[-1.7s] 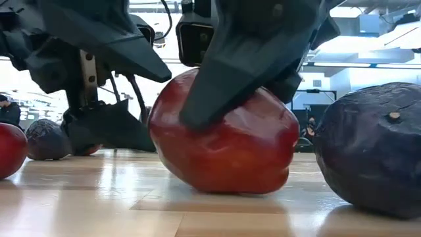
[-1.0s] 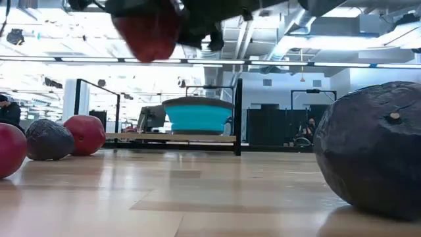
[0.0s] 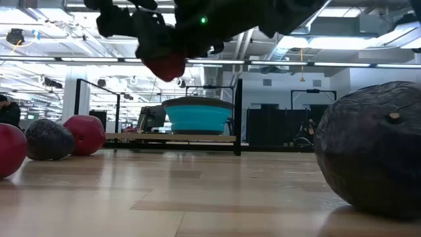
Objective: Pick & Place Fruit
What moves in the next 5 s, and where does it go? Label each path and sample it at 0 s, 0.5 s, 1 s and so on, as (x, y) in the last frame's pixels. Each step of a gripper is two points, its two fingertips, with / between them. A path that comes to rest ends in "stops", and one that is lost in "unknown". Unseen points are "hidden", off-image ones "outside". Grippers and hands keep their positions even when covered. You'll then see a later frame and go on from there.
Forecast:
dark red apple: (163, 53) (164, 52) (164, 51) (164, 52) (164, 54) (165, 54) (164, 62) (164, 65) (180, 74) (196, 84) (210, 94)
robot's left gripper: (152, 39)/(157, 13) (155, 45)/(163, 26) (160, 54)/(171, 39) (162, 58)/(173, 35) (165, 69)/(175, 42) (167, 64)/(176, 42) (166, 67)/(173, 46) (164, 62)/(169, 38) (167, 26)/outside (202, 81)/(213, 66) (206, 99)/(219, 85)
robot's right gripper: (138, 53)/(165, 53) (140, 59)/(165, 54) (142, 58)/(166, 52) (139, 55)/(162, 47) (140, 56)/(163, 48) (139, 52)/(163, 45) (133, 51)/(162, 43) (160, 84)/(185, 68) (245, 98)/(257, 75) (239, 67)/(259, 52) (233, 63)/(254, 50)

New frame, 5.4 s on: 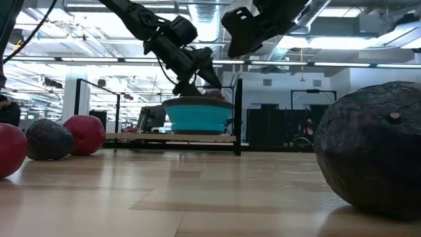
robot's left gripper: (207, 102)/(220, 88) (208, 100)/(221, 87) (190, 83)/(195, 71) (208, 102)/(209, 102) (209, 92)/(209, 92) (179, 41)/(179, 41) (156, 57)/(156, 57) (156, 59)/(156, 59) (157, 57)/(157, 56) stops
robot's right gripper: (230, 56)/(251, 44) (228, 55)/(250, 44) (226, 67)/(248, 57) (221, 66)/(243, 56) (221, 66)/(243, 56) (257, 79)/(250, 78) (413, 72)/(380, 90) (412, 131)/(383, 142) (407, 167)/(369, 168) (333, 116)/(322, 130) (170, 51)/(182, 61)

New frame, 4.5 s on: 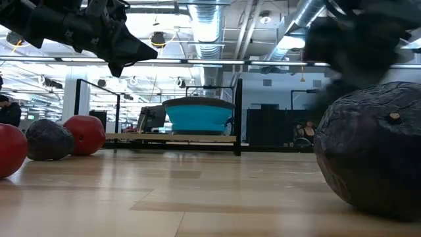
robot's right gripper: (333, 116)/(322, 130) (170, 51)/(182, 61) (193, 91)/(204, 94) (197, 103)/(208, 105) (195, 102)/(207, 104) (195, 102)/(207, 104) (198, 108)/(211, 110) (197, 107)/(210, 109) (192, 91)/(208, 95) (221, 9)/(229, 20) (405, 14)/(402, 45)

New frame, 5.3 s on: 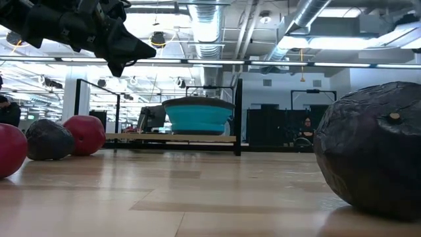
dark avocado: (389, 150) (389, 150) (389, 150) (389, 150) (389, 150) (389, 150) (389, 150) (389, 150) (389, 150) (393, 150) (417, 149)
robot's left gripper: (156, 54)/(156, 54) (156, 54)/(156, 54) (156, 54)/(156, 54) (156, 54)/(156, 54) (156, 55)/(156, 55) (141, 74)/(141, 74) (137, 81)/(137, 81) (137, 80)/(137, 80) (153, 63)/(141, 45) (212, 98)/(199, 81) (209, 131)/(196, 132)
robot's right gripper: outside outside outside outside (258, 88)/(272, 103) (191, 131)/(208, 134) (182, 144)/(201, 146) (197, 131)/(210, 126) (244, 111)/(253, 119) (262, 104)/(281, 117) (265, 98)/(284, 113)

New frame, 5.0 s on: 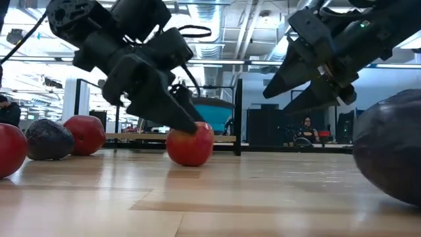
small red-yellow apple: (189, 144) (191, 124) (193, 95) (194, 71) hidden hidden hidden hidden hidden hidden hidden
dark avocado: (417, 149) (411, 150) (408, 150) (402, 151) (396, 152) (398, 151) (400, 151) stops
robot's left gripper: (209, 131)/(196, 132) (207, 145)/(197, 148) (210, 52)/(209, 33) (195, 74)/(204, 69) (197, 100)/(206, 97) (196, 98)/(206, 96) (190, 46)/(192, 40) (126, 58)/(122, 45) (44, 97)/(14, 80) (53, 136)/(39, 122) (77, 145)/(49, 138)
robot's right gripper: (265, 98)/(284, 113) (262, 96)/(282, 111) (256, 95)/(277, 111) (238, 82)/(259, 100) (235, 78)/(256, 98) (235, 76)/(255, 97) (233, 78)/(252, 98) (225, 72)/(243, 89) stops

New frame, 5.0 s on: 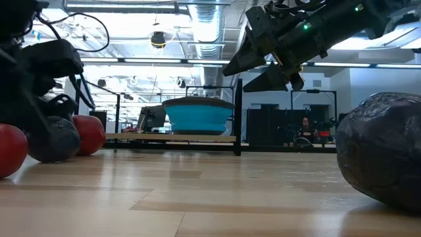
dark avocado: (53, 140) (57, 139) (83, 113) (146, 73) (181, 73) (183, 90) (182, 100) stops
dark avocado: (402, 151) (402, 151) (402, 151) (402, 151) (402, 151) (402, 151) (402, 151) (402, 151) (402, 151) (402, 151) (393, 151)
robot's left gripper: (77, 145)/(49, 138) (81, 154)/(48, 157) (95, 140)/(67, 140) (175, 76)/(179, 64) (186, 78)/(194, 71) (188, 101)/(198, 96) (185, 88)/(196, 81) (180, 48)/(179, 36) (179, 45)/(175, 31) (167, 68)/(163, 52) (160, 74)/(153, 56)
robot's right gripper: (224, 75)/(242, 90) (224, 75)/(242, 90) (223, 75)/(242, 91) (223, 74)/(241, 90) (222, 72)/(241, 89) (222, 71)/(241, 89) (222, 71)/(241, 89) (217, 64)/(226, 83) outside/(281, 24) outside/(310, 82) outside/(330, 132)

